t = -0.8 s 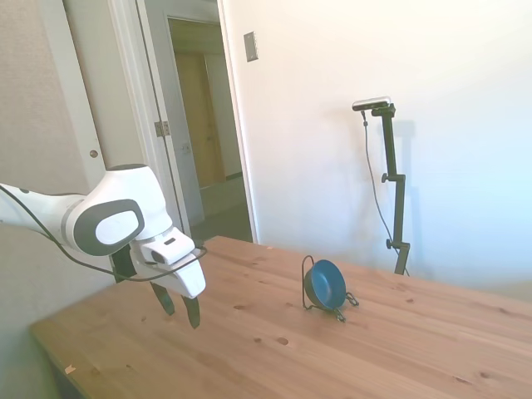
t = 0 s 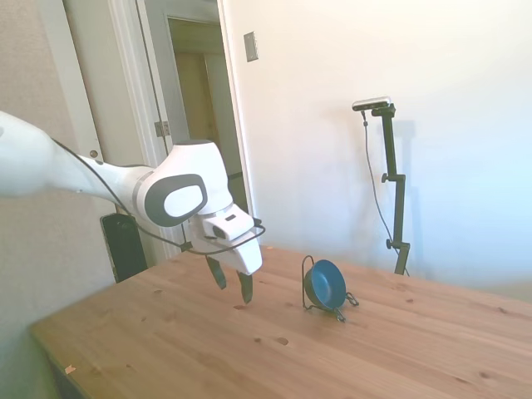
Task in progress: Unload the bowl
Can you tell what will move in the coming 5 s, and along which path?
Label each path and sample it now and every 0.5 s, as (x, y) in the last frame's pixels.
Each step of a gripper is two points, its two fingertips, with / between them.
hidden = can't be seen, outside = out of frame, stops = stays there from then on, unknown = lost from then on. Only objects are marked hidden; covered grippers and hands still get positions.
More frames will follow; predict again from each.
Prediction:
blue bowl: (325, 285) (325, 285) (325, 285) (325, 285) (325, 285) (325, 285) (325, 285) (325, 285) (325, 285) (332, 282) (329, 274)
gripper: (247, 299)/(224, 286) (285, 273)/(260, 261) (297, 277)/(272, 265) (319, 274)/(292, 261) (323, 277)/(294, 266) (322, 284)/(292, 274) (319, 284)/(289, 275) (313, 286)/(297, 282) (307, 284)/(304, 283) (308, 278)/(308, 278) (315, 264)/(315, 264)

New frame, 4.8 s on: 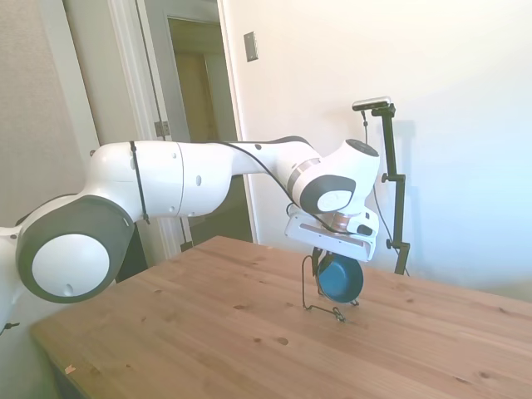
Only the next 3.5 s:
blue bowl: (340, 278) (311, 270) (282, 271) (255, 303) (248, 323) (253, 330) (255, 332) (256, 333)
gripper: (316, 272)/(316, 272) (303, 255)/(303, 255) (255, 269)/(255, 269) (227, 311)/(227, 311) (222, 330)/(222, 330) (230, 333)/(230, 333) (238, 329)/(229, 329) (247, 311)/(225, 310)

